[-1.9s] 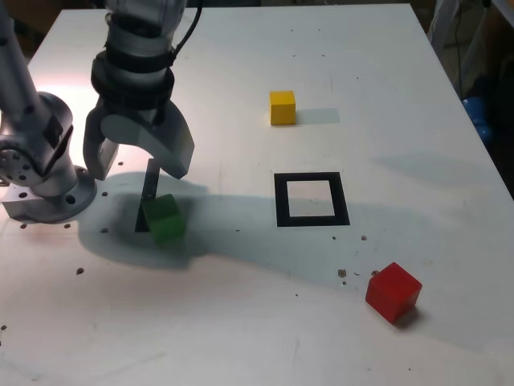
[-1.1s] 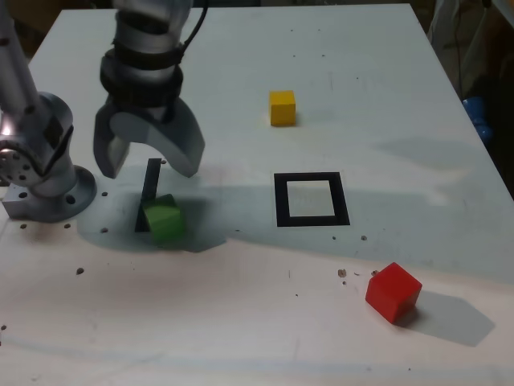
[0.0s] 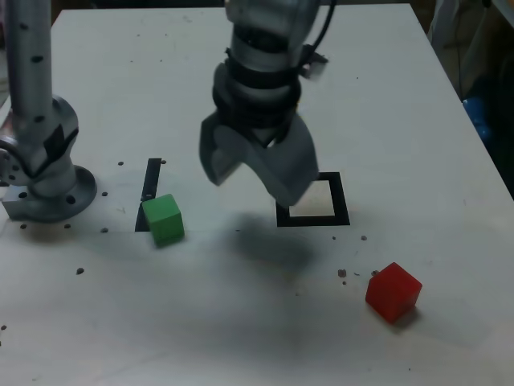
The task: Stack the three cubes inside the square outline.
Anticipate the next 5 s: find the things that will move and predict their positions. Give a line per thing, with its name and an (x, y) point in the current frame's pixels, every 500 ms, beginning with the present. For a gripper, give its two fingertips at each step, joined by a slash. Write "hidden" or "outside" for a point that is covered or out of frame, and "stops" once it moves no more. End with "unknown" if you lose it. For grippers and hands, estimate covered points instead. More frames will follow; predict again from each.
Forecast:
red cube: (394, 293) (394, 293) (394, 293) (394, 293) (394, 293) (385, 284) (355, 234) (329, 193) (310, 178) (308, 183) (309, 187)
gripper: (293, 215)/(230, 174) (341, 245)/(281, 193) (387, 308)/(328, 244) (403, 337)/(350, 274) (394, 319)/(367, 285) (389, 315)/(364, 285) (373, 286)/(344, 259) (344, 213)/(311, 200) (322, 198)/(290, 190) (320, 201)/(290, 194) (354, 212)/(286, 196)

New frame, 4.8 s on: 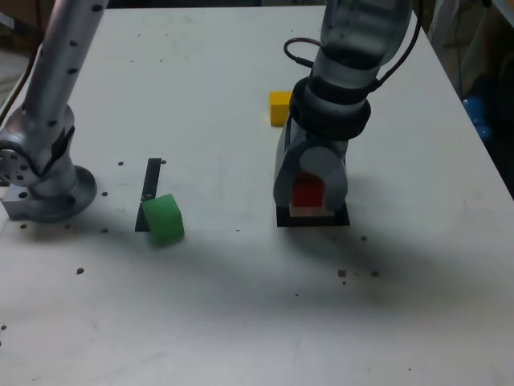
yellow cube: (283, 108) (283, 108) (283, 108) (283, 108) (283, 108) (283, 108) (285, 103) (288, 98) (291, 98) (299, 120) (307, 142)
gripper: (338, 208)/(291, 198) (350, 210)/(283, 194) (329, 157)/(263, 145) (305, 114)/(246, 102) (305, 120)/(256, 107) (286, 118)/(267, 113) (287, 119)/(268, 115) (289, 113)/(270, 108) (305, 108)/(281, 101) (321, 136)/(295, 129) (319, 162)/(295, 154)

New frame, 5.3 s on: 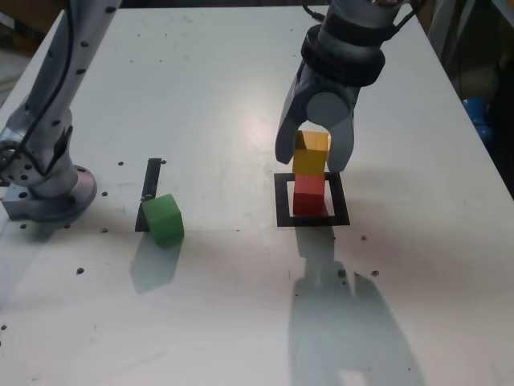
yellow cube: (311, 153) (312, 162) (312, 172) stops
green cube: (164, 220) (164, 220) (164, 220) (164, 220) (164, 220) (164, 220) (164, 220) (164, 220) (163, 219) (169, 204) (207, 147)
gripper: (320, 167)/(295, 159) (334, 182)/(295, 168) (356, 193)/(289, 166) (314, 146)/(241, 122) (232, 159)/(158, 139) (197, 198)/(122, 183) (188, 231)/(115, 215) (183, 250)/(129, 237) (166, 248)/(140, 242) (173, 238)/(148, 232) (208, 177)/(183, 169)

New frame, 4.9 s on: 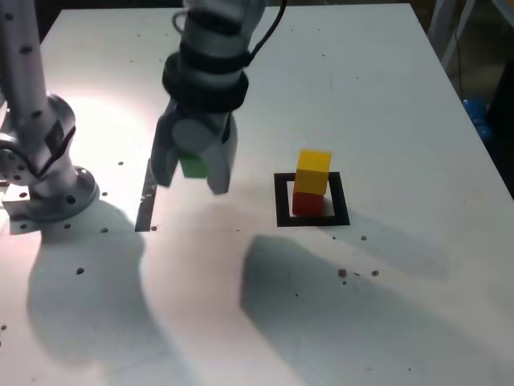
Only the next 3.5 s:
green cube: (195, 154) (255, 119) (286, 130) (307, 137) (311, 141) (313, 146) stops
gripper: (203, 193)/(178, 185) (261, 153)/(235, 144) (306, 165)/(279, 155) (316, 171)/(290, 161) (320, 173)/(294, 164) (359, 191)/(286, 161) (338, 145)/(261, 122) (254, 138)/(177, 122)

